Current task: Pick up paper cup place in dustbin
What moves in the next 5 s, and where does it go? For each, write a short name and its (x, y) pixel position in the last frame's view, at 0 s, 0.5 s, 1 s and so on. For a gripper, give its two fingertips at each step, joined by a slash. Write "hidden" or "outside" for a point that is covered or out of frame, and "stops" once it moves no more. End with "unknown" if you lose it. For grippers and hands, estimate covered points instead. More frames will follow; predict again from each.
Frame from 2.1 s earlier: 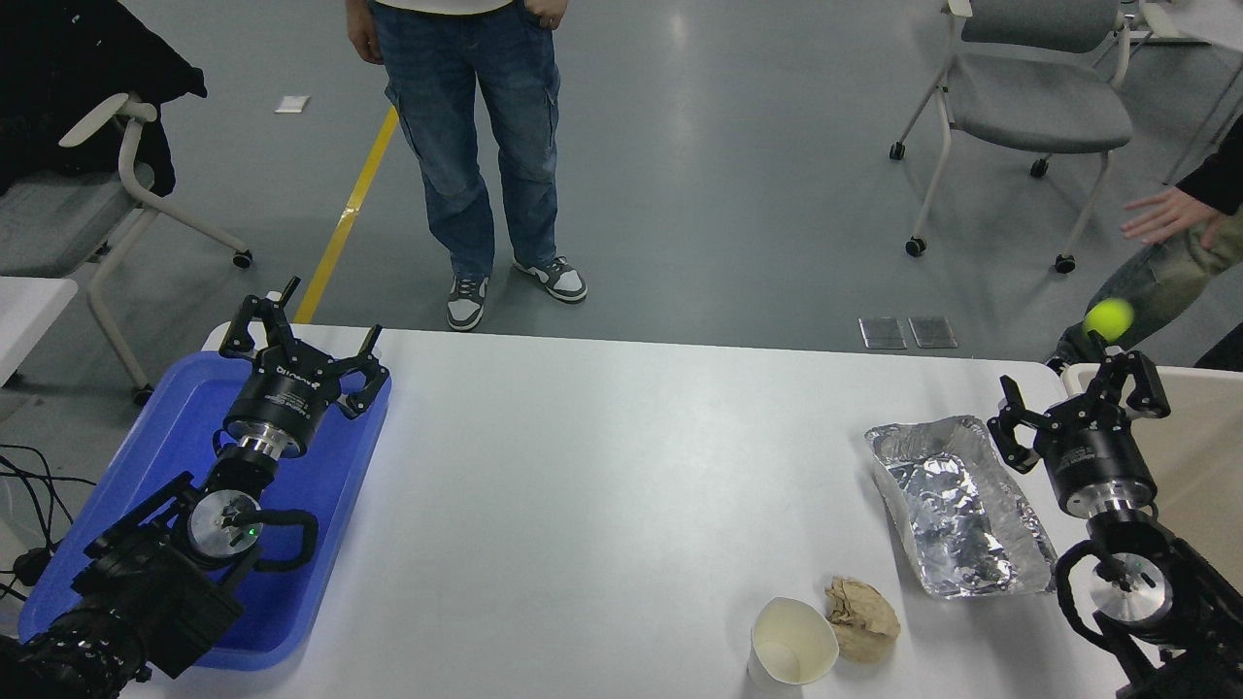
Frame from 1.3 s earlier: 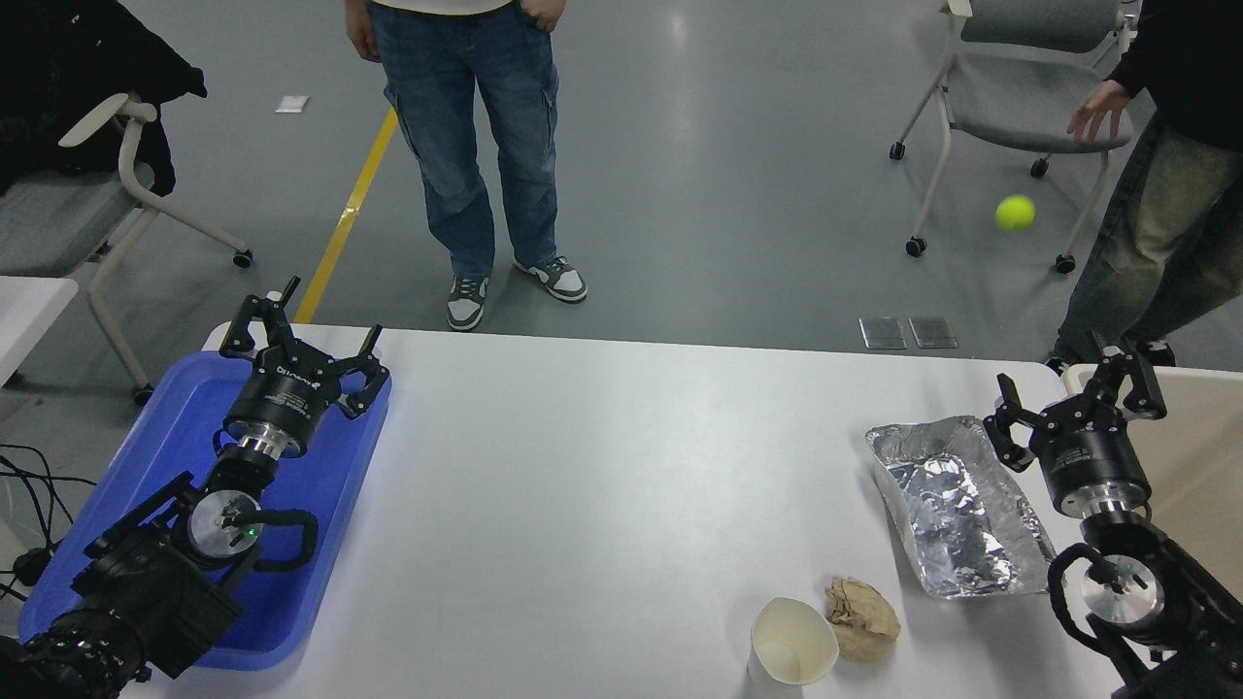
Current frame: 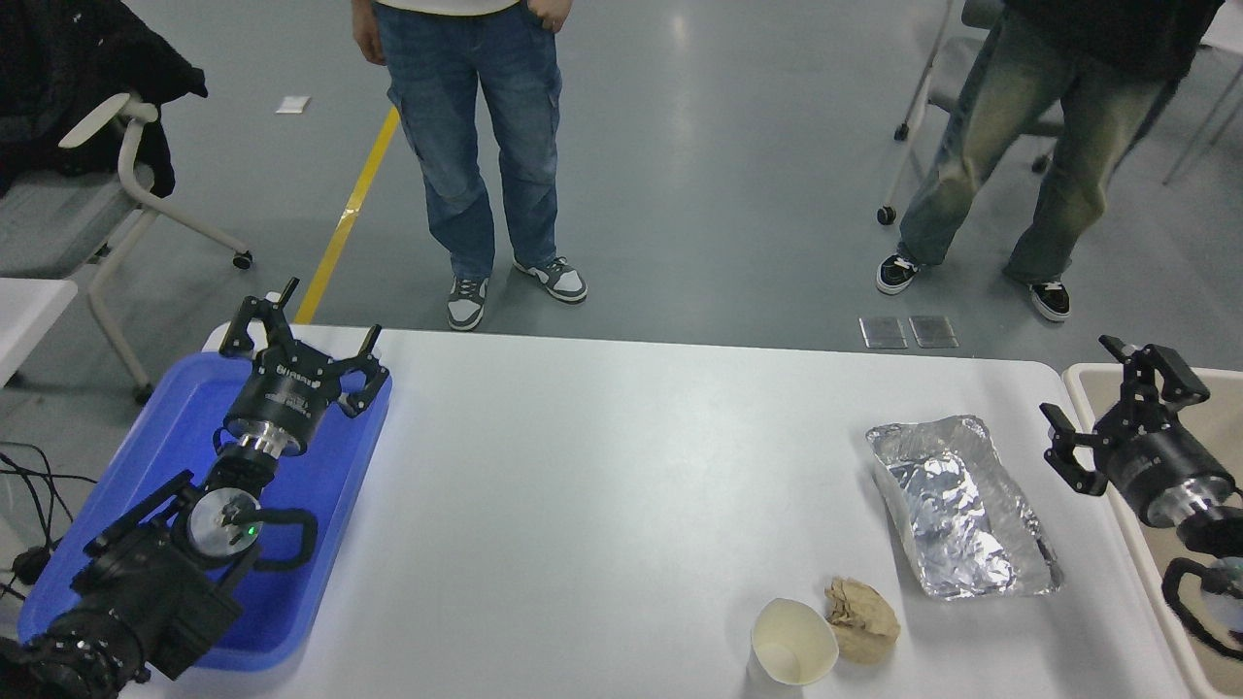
robot's right gripper: (1098, 343)/(1045, 406) (1127, 339)/(1109, 413) (1151, 349)/(1172, 425) (1054, 358)/(1124, 409) (990, 332)/(1081, 352) (907, 363)/(999, 360) (875, 423)/(965, 416) (834, 496)/(919, 494) (824, 586)/(878, 592) (822, 636)/(871, 646) (798, 603)/(863, 615)

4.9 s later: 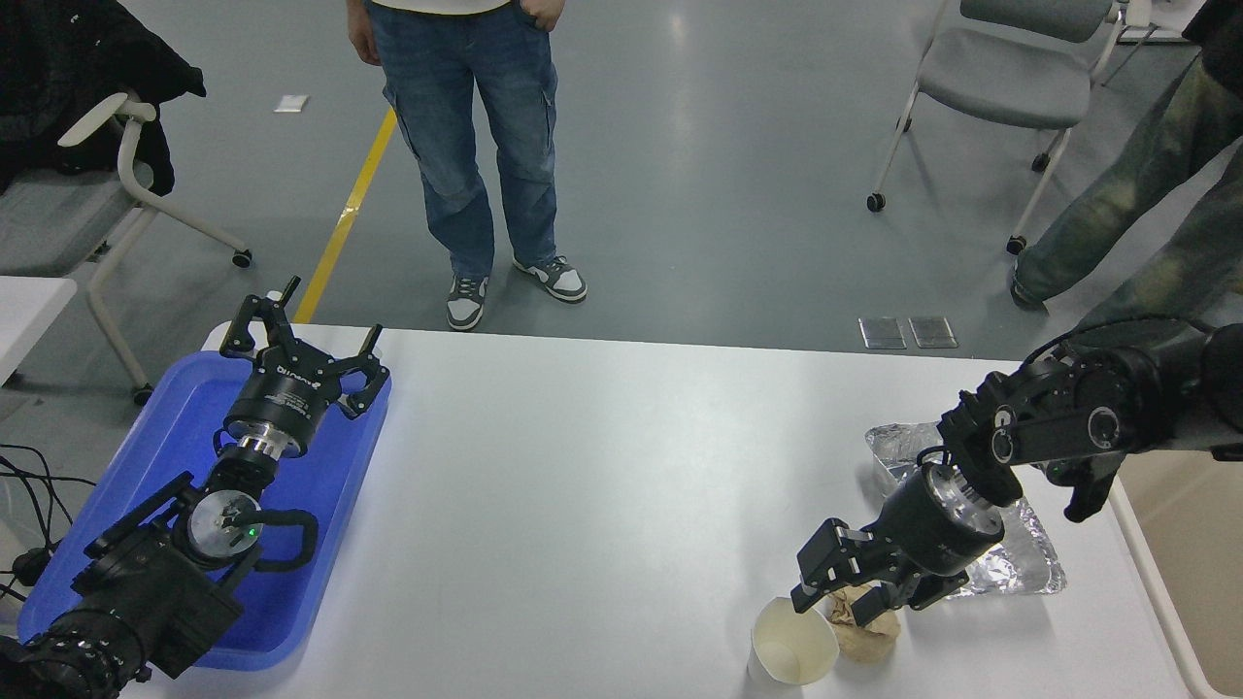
white paper cup: (789, 652) (789, 652) (789, 652) (785, 652) (785, 649) (815, 597) (854, 489) (879, 423) (924, 408) (1129, 397) (1217, 447)
robot's right gripper: (799, 604)/(865, 617) (793, 608)/(854, 616) (796, 634)/(853, 634) (815, 648)/(815, 648) (824, 659)/(824, 659) (864, 617)/(864, 617) (905, 500)/(905, 500) (933, 432)/(933, 432) (1022, 418)/(1022, 418) (1193, 419)/(1193, 419) outside

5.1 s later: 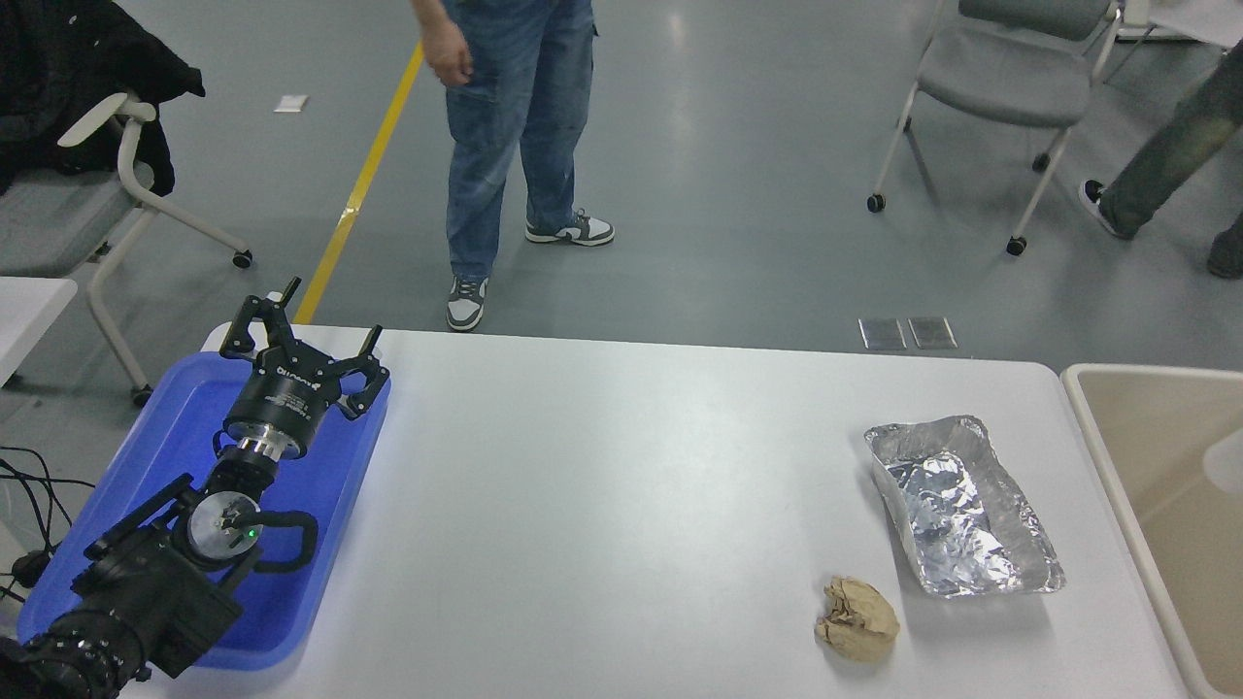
robot's right gripper: outside outside outside outside outside outside outside outside (1188, 432)/outside (1100, 426)/(1193, 472) (1027, 423)/(1135, 432)

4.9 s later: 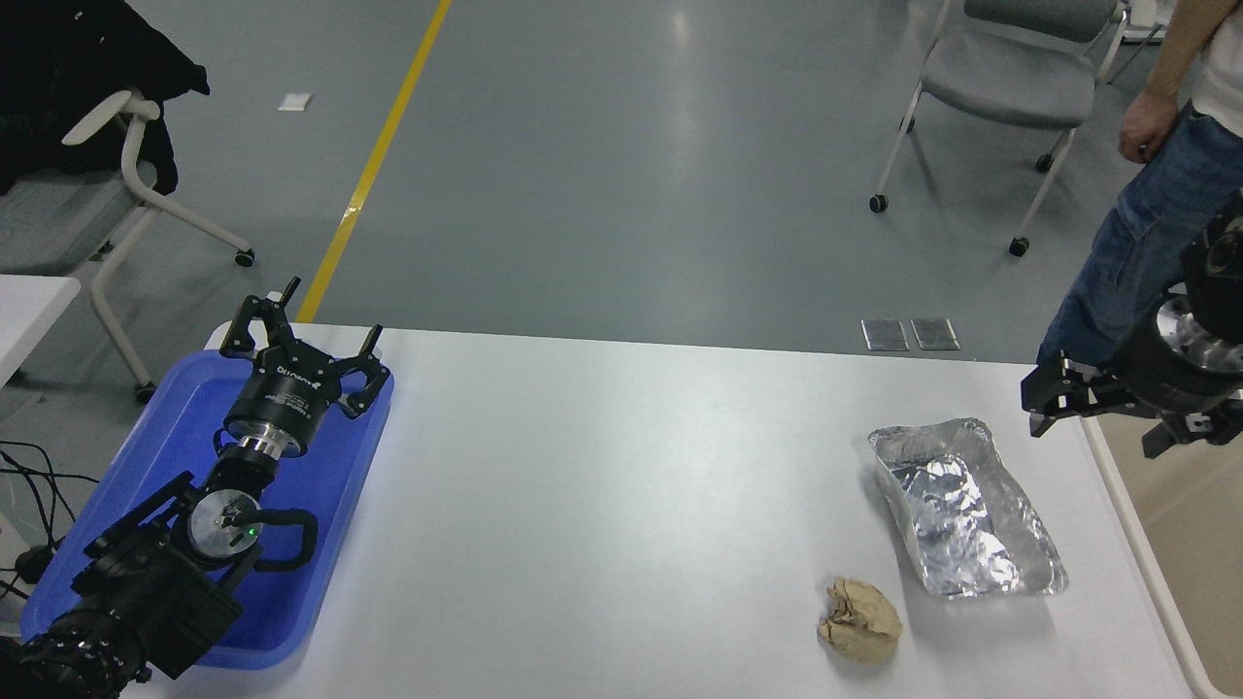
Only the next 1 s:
robot's right gripper: (1041, 429)/(1148, 446) (990, 384)/(1098, 381) (971, 333)/(1079, 325)

